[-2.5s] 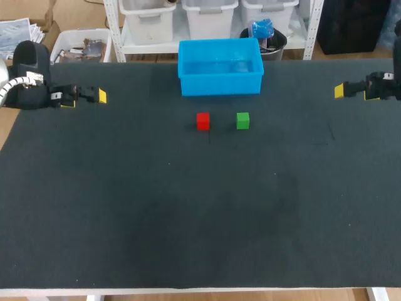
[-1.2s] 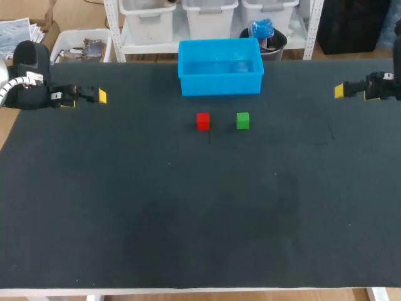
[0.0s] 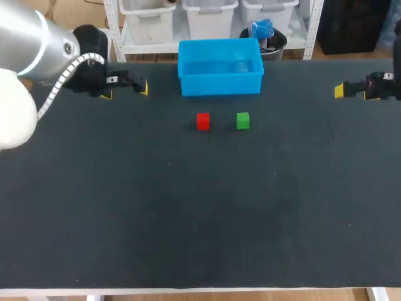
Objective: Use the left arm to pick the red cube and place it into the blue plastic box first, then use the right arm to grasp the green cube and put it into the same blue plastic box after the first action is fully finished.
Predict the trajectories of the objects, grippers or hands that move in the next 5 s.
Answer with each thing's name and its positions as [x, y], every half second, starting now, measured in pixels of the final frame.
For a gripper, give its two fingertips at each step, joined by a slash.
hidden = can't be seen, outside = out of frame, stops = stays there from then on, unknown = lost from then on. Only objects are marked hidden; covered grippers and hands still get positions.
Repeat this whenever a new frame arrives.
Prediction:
left gripper: [147, 90]/[111, 96] [167, 91]/[130, 96] [188, 92]/[150, 96] [208, 93]/[169, 97] [211, 103]/[173, 107] [215, 113]/[178, 117] [219, 119]/[182, 123] [220, 123]/[184, 127] [219, 126]/[184, 130] [217, 127]/[191, 129] [211, 128]/[198, 129]

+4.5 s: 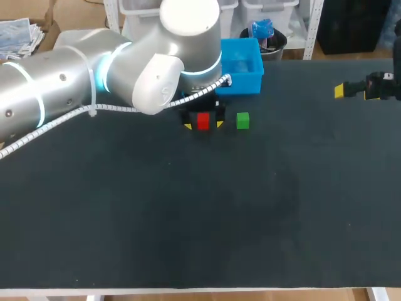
red cube: [203, 122] [204, 121] [200, 107] [191, 84] [190, 72] [190, 64] [192, 56] [200, 47] [202, 49] [204, 57] [206, 69]
left gripper: [217, 127]/[191, 129] [211, 128]/[198, 129] [208, 113]/[194, 115] [200, 90]/[186, 91] [199, 79]/[185, 79] [200, 71]/[186, 70] [201, 63]/[188, 61] [207, 52]/[195, 50] [210, 54]/[197, 52] [211, 61]/[198, 59] [219, 59]/[194, 55]

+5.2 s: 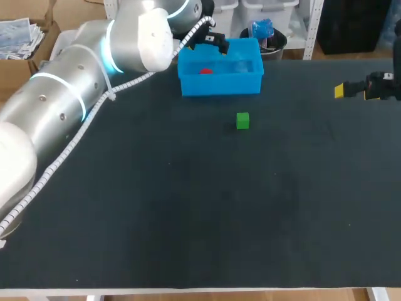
left gripper: [224, 55]/[191, 50] [209, 51]/[175, 45] [194, 48]/[160, 41] [166, 78]/[134, 69] [140, 111]/[111, 99] [130, 123]/[102, 106] [131, 121]/[103, 105] stops
right gripper: [335, 93]/[365, 96] [335, 93]/[365, 96] [335, 93]/[365, 96] [335, 93]/[365, 96] [335, 93]/[365, 96] [335, 93]/[365, 96] [335, 93]/[365, 96] [311, 86]/[343, 90] [273, 90]/[309, 91] [250, 99]/[288, 98] [237, 105]/[275, 102]

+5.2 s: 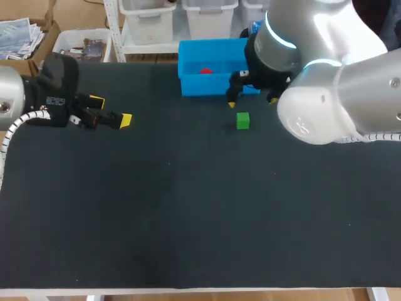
green cube: [243, 121] [243, 121] [243, 121] [243, 121] [243, 121] [243, 121] [244, 121] [243, 106] [242, 84] [245, 72] [246, 60]
right gripper: [232, 107]/[270, 103] [232, 107]/[268, 103] [233, 111]/[270, 108] [230, 118]/[266, 116] [229, 124]/[264, 122] [230, 127]/[261, 125] [235, 128]/[254, 126] [235, 113]/[249, 112] [233, 92]/[249, 91] [236, 79]/[252, 78] [237, 67]/[252, 65]

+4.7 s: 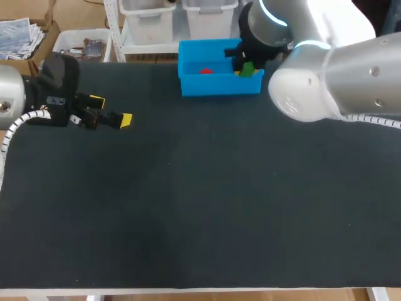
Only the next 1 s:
green cube: [247, 69] [246, 55] hidden
right gripper: [237, 75]/[253, 74] [237, 61]/[251, 60] [232, 61]/[247, 60]

